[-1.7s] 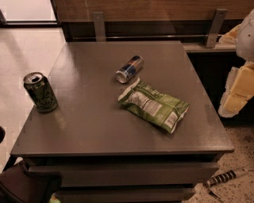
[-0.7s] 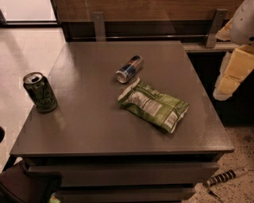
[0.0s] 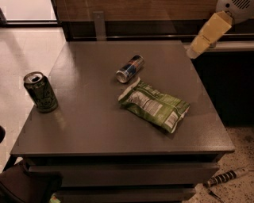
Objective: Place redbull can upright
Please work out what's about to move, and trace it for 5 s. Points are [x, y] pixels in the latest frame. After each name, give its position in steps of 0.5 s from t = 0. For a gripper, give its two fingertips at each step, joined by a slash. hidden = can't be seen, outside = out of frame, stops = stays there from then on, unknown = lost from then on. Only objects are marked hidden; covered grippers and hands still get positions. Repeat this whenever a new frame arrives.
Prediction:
robot gripper with yellow fingers: [191, 56]/[210, 22] [176, 49]/[212, 24] [161, 41]/[214, 25] [159, 40]/[214, 28] [151, 37]/[209, 38] [137, 34]/[195, 43] [125, 35]/[178, 52] [113, 41]/[162, 63] [109, 50]/[155, 71] [112, 57]/[153, 75] [117, 61]/[147, 75]

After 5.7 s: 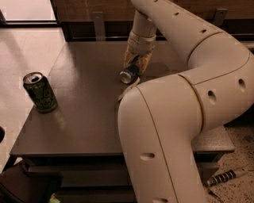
blue and silver Red Bull can: [133, 70] [133, 67] [133, 64] [140, 53] [148, 42] [150, 30] [146, 25] [139, 37] [136, 46] [135, 50] [137, 55]
robot gripper with yellow fingers: [125, 67]/[140, 74] [126, 64]/[141, 71] [126, 60]/[141, 67] [132, 49]/[148, 55] [139, 37]/[156, 43] [141, 28]/[157, 30] [135, 25]/[149, 21] [128, 38]/[141, 32] [126, 47]/[138, 40] [126, 52]/[138, 43] [129, 56]/[140, 47]

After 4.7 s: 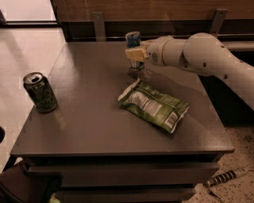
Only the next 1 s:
blue and silver Red Bull can: [135, 51] [138, 56] [138, 58]
robot gripper with yellow fingers: [126, 53]/[138, 44] [129, 57]/[141, 48] [130, 59]/[142, 51]

